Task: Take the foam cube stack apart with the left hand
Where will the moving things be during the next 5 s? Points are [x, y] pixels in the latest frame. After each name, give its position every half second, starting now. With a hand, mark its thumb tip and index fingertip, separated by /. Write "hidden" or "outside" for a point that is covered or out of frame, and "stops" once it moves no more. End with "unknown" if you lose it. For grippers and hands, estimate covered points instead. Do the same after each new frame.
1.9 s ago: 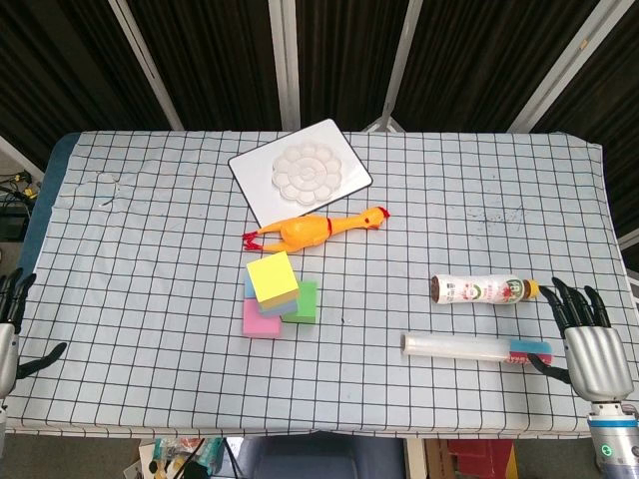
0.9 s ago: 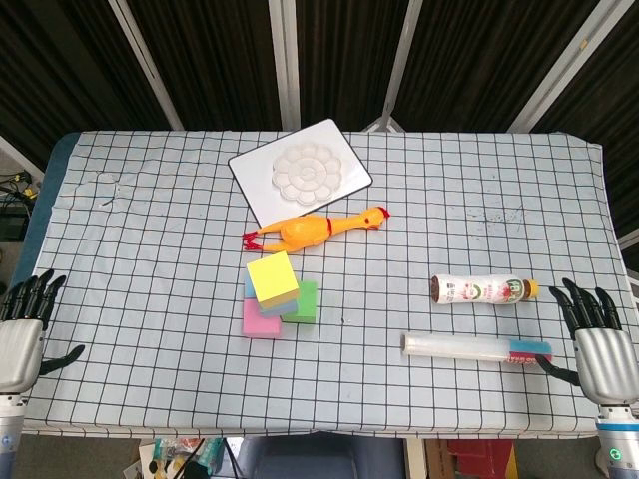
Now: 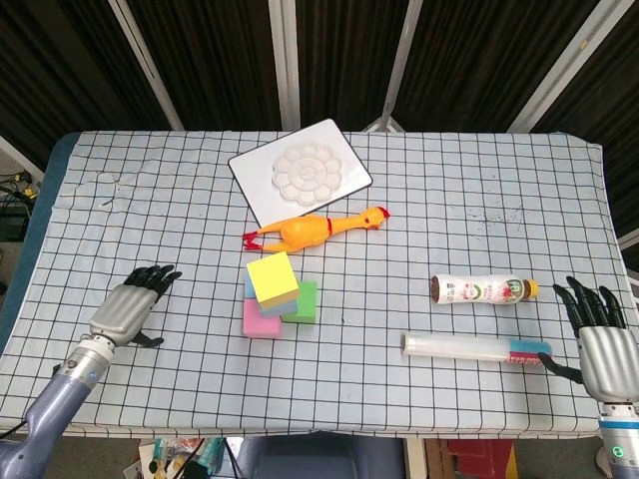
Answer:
pink foam cube: [262, 318] [262, 318] [262, 318] [262, 318] [262, 318] [262, 318] [262, 318] [266, 318] [247, 298] [176, 276] [184, 287]
yellow foam cube: [273, 279] [273, 279] [289, 275] [308, 278] [308, 278] [308, 278] [308, 278] [318, 275] stops
green foam cube: [299, 301] [299, 301] [307, 301] [324, 304] [324, 304] [324, 304] [324, 304] [332, 303] stops
blue foam cube: [263, 284] [263, 284] [275, 279] [292, 282] [292, 282] [292, 282] [292, 282] [298, 282] stops
blue foam cube: [276, 292] [276, 292] [288, 289] [306, 291] [306, 291] [306, 291] [306, 291] [313, 288] stops
left robot hand: [163, 340]/[181, 273] [203, 354]/[229, 291] [229, 347]/[256, 286] [243, 345]/[273, 287] [232, 312]/[254, 271] [222, 343]/[253, 284] [239, 345]/[269, 286] [254, 337]/[279, 289] [239, 318]/[260, 274] [169, 299]/[188, 254] [167, 321]/[192, 261]
right robot hand: [539, 353]/[554, 285] [541, 352]/[558, 284] [542, 352]/[558, 284] [540, 352]/[555, 284] [536, 353]/[550, 285] [534, 352]/[546, 285] [531, 351]/[542, 286] [531, 350]/[541, 285] [527, 352]/[536, 287] stops

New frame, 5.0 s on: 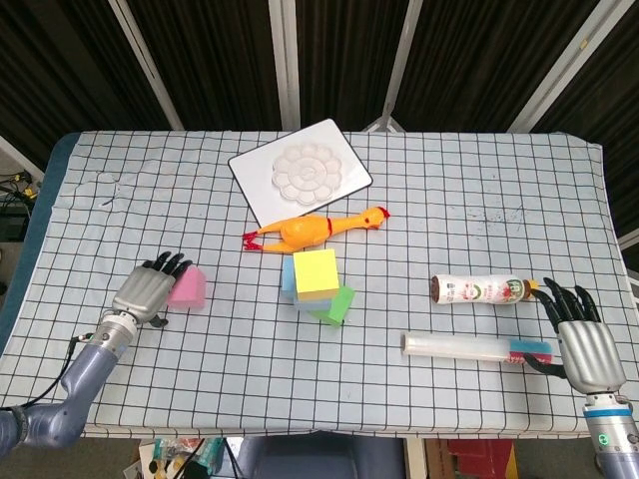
yellow foam cube: [316, 274] [316, 274] [316, 274] [324, 273] [332, 270] [400, 316] stops
blue foam cube: [300, 278] [300, 278] [300, 278] [303, 278] [306, 278] [297, 254] [247, 233] [227, 230] [221, 227] [232, 222] [233, 220]
blue foam cube: [313, 287] [313, 287] [313, 287] [318, 286] [323, 285] [366, 304] stops
left robot hand: [167, 321]/[192, 261] [204, 295]/[228, 232] [257, 305]/[282, 245] [287, 309]/[308, 251] [300, 300]/[316, 250] [296, 276]/[315, 234] [245, 254]/[270, 210] [224, 251]/[247, 200] [216, 250]/[239, 195] [245, 263]/[271, 204] [292, 290]/[319, 225]

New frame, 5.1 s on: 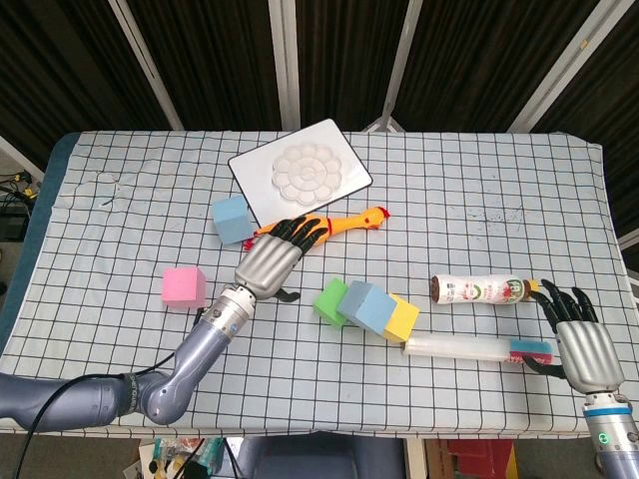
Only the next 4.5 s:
blue foam cube: [366, 307] [366, 307] [366, 307] [357, 289] [325, 267] [282, 242] [335, 249] [392, 239] [386, 244] [383, 245]
left robot hand: [300, 295]/[326, 230] [333, 324]/[365, 258] [350, 333]/[382, 269] [347, 306]/[373, 257] [309, 286]/[340, 236] [268, 262]/[295, 216] [321, 265]/[354, 227] [323, 253]/[359, 204] [266, 283]/[296, 228] [155, 327]/[165, 258]
right robot hand: [523, 356]/[530, 292] [520, 356]/[525, 292] [521, 356]/[526, 292] [520, 356]/[525, 293] [519, 357]/[524, 293] [518, 357]/[523, 293] [519, 357]/[526, 292] [516, 358]/[520, 294] stops

